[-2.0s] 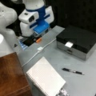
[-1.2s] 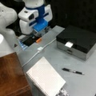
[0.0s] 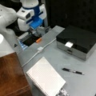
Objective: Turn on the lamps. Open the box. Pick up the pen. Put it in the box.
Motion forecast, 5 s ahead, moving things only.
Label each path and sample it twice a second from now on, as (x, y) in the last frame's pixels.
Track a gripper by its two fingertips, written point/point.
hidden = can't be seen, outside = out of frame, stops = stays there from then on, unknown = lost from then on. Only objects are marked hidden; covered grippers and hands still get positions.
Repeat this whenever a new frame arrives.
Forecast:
gripper: (31, 33)/(40, 27) (32, 37)/(40, 30) (34, 37)/(41, 31) (32, 38)/(40, 32) (31, 38)/(37, 33) (34, 36)/(35, 35) (36, 38)/(36, 38) (36, 41)/(36, 41) (37, 44)/(37, 44) (38, 47)/(38, 47) (39, 49)/(39, 49)

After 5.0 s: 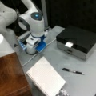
gripper: (39, 49)/(39, 49) (40, 51)/(40, 50) (40, 51)/(40, 51) (38, 50)/(38, 50) (36, 45)/(36, 45) (35, 38)/(35, 38) (36, 39)/(37, 38) (35, 38)/(41, 34) (37, 37)/(45, 31) (42, 37)/(50, 30) (52, 38)/(60, 29)

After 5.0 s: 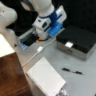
gripper: (52, 38)/(60, 29) (58, 41)/(67, 32) (62, 45)/(70, 35) (63, 47)/(70, 36) (65, 50)/(71, 39) (66, 50)/(71, 39) (68, 49)/(72, 38) (68, 49)/(71, 37) (67, 48)/(70, 37) stops

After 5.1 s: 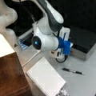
black hinged box lid: (78, 36) (78, 36) (78, 36) (78, 34) (79, 34) (78, 36) stops
gripper: (68, 48)/(70, 39) (69, 45)/(70, 41) (69, 43)/(69, 42) (69, 39)/(69, 37) (67, 35)/(68, 33) (67, 28)/(67, 27) (68, 24)/(68, 24) (68, 24)/(68, 23) (65, 31)/(69, 24) (63, 43)/(68, 32) (64, 50)/(68, 38)

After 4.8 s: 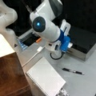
black hinged box lid: (78, 37) (78, 37) (78, 37) (78, 37) (78, 37) (78, 37) (78, 37) (78, 37) (78, 35) (79, 33) (79, 31)
gripper: (63, 48)/(68, 36) (64, 51)/(68, 39) (66, 52)/(69, 40) (67, 51)/(69, 40) (68, 49)/(70, 38) (68, 49)/(70, 37) (69, 47)/(70, 38) (69, 44)/(70, 41) (70, 43)/(70, 42) (70, 38)/(70, 37) (71, 32)/(71, 31)

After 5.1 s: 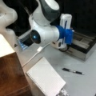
black hinged box lid: (79, 30) (80, 28) (81, 26) (83, 25) (83, 24) (84, 23) (85, 22) (85, 22) (85, 22) (86, 21) (86, 21)
gripper: (71, 31)/(71, 30) (72, 24)/(73, 22) (74, 21)/(74, 19) (77, 16)/(78, 15) (81, 13)/(81, 11) (83, 11)/(83, 9) (84, 10)/(84, 8) (86, 9)/(87, 6) (86, 13)/(91, 2) (88, 13)/outside (90, 12)/outside

